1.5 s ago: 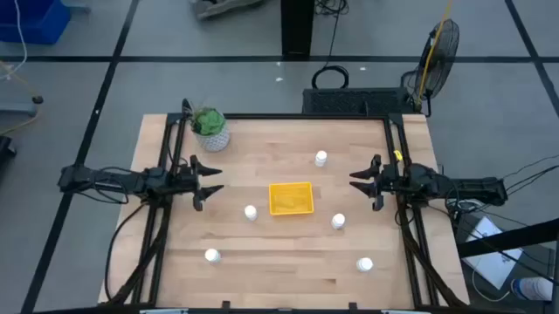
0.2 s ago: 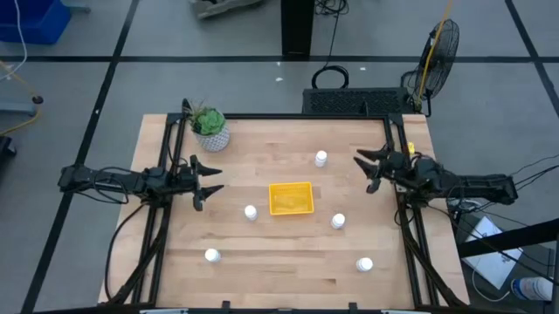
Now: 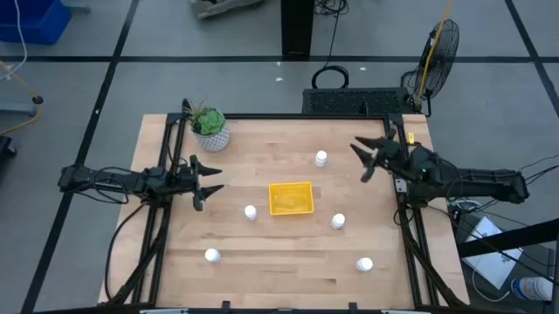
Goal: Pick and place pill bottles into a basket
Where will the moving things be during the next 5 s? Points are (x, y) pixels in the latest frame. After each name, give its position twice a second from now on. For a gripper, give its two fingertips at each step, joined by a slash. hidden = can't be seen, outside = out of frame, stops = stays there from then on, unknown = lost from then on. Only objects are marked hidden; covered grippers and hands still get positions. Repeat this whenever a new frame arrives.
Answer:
robot's right gripper: (348, 143)/(352, 137) (327, 133)/(333, 125) (321, 137)/(329, 122) (318, 142)/(326, 128) (322, 156)/(329, 143) (320, 158)/(327, 145) (320, 160)/(327, 146) (319, 163)/(326, 150) (318, 165)/(325, 153) stops

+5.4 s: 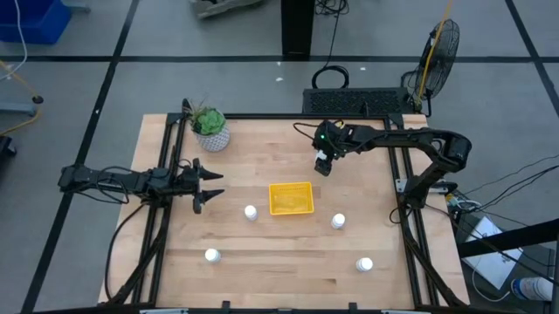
white pill bottle: (321, 159) (321, 159) (319, 158) (312, 158) (294, 172) (295, 181) (300, 190) (301, 192) (302, 194) (303, 191) (302, 188)
robot's right gripper: (316, 164)/(323, 151) (317, 163)/(323, 152) (317, 159)/(320, 153) (309, 158)/(312, 151) (292, 174)/(294, 166) (294, 185)/(296, 177) (300, 194)/(301, 186) (300, 194)/(302, 186) (301, 196)/(303, 189) (303, 193)/(304, 185) (302, 190)/(303, 183)

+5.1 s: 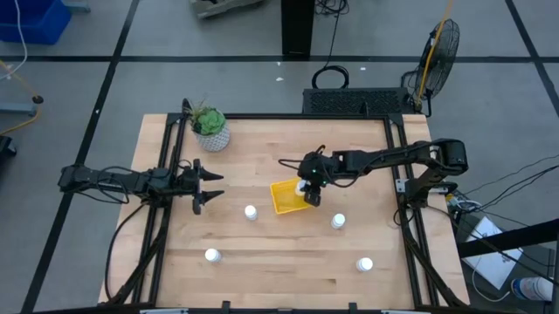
white pill bottle: (251, 212) (251, 212) (251, 212) (251, 212) (251, 212) (251, 212) (251, 212) (251, 212) (251, 212) (256, 209) (266, 203)
robot's left gripper: (224, 178)/(225, 192) (224, 178)/(225, 192) (224, 178)/(225, 192) (224, 179)/(224, 192) (235, 186)/(236, 200) (249, 199)/(248, 213) (252, 205)/(250, 219) (253, 202)/(252, 216) (253, 206)/(252, 215) (263, 205)/(261, 214) (267, 198)/(265, 207)
robot's right gripper: (300, 190)/(302, 182) (300, 190)/(303, 178) (298, 182)/(300, 170) (302, 189)/(302, 175) (302, 181)/(304, 166) (303, 179)/(305, 164) (303, 179)/(305, 164) (303, 179)/(305, 164) (303, 179)/(305, 164) (303, 179)/(305, 164) (309, 174)/(310, 158)

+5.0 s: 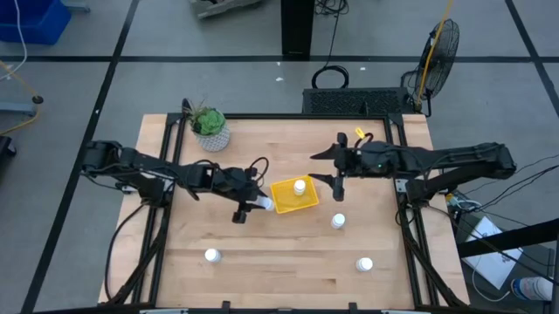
white pill bottle: (300, 187) (300, 187) (300, 187) (300, 187) (298, 187) (293, 188) (288, 188) stops
white pill bottle: (266, 203) (267, 197) (272, 188) (277, 192) (278, 195) (274, 195) (270, 194) stops
yellow plastic basket: (293, 194) (293, 194) (293, 194) (293, 194) (292, 195) (287, 195) (283, 195) stops
robot's left gripper: (267, 198)/(265, 207) (266, 189)/(264, 198) (269, 180)/(267, 189) (279, 184)/(276, 193) (281, 190)/(279, 199) (277, 185)/(275, 193) (271, 187)/(270, 195) (269, 187)/(268, 195) (276, 175)/(274, 195) (244, 201)/(237, 220) (215, 227)/(213, 245)

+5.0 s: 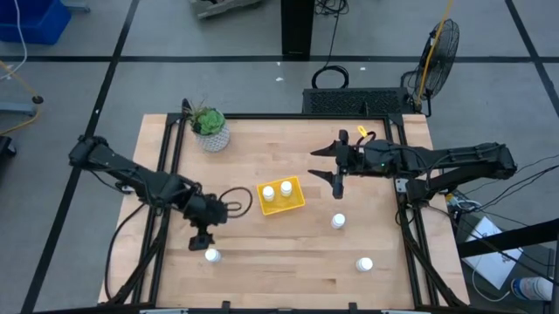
white pill bottle: (212, 256) (212, 256) (212, 256) (212, 256) hidden hidden hidden hidden hidden hidden (253, 208)
robot's left gripper: (216, 226)/(214, 243) (208, 240)/(207, 258) (211, 244)/(209, 261) (212, 246)/(211, 262) (215, 247)/(213, 263) (213, 247)/(212, 264) (214, 245)/(213, 262) (214, 246)/(212, 262) (214, 251)/(212, 262) (230, 229)/(228, 240) (253, 197)/(251, 208)

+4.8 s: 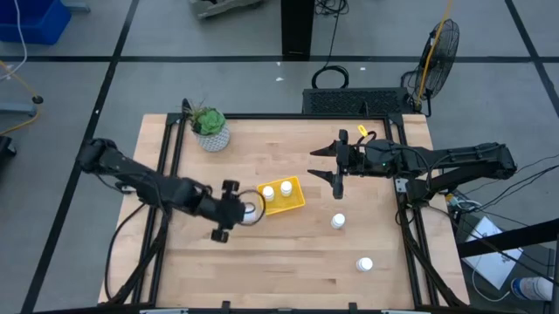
white pill bottle: (286, 188) (286, 188) (286, 188) (286, 188) (286, 188) (286, 188) (284, 191) (282, 194) (279, 196) (275, 198) (272, 201)
white pill bottle: (247, 213) (265, 197) (266, 198) (262, 202) (263, 201) (268, 203) (266, 204) (262, 205) (259, 206) (255, 209) (253, 213)
yellow plastic basket: (281, 195) (281, 195) (281, 195) (281, 195) (281, 195) (281, 195) (277, 197) (274, 198) (270, 199) (266, 202) (264, 204)
robot's left gripper: (246, 207)/(244, 218) (264, 190)/(261, 201) (263, 192)/(259, 202) (262, 196)/(258, 206) (261, 192)/(258, 202) (266, 195)/(263, 205) (264, 199)/(261, 208) (259, 201)/(256, 210) (257, 200)/(255, 209) (254, 204)/(251, 213) (252, 207)/(250, 216)

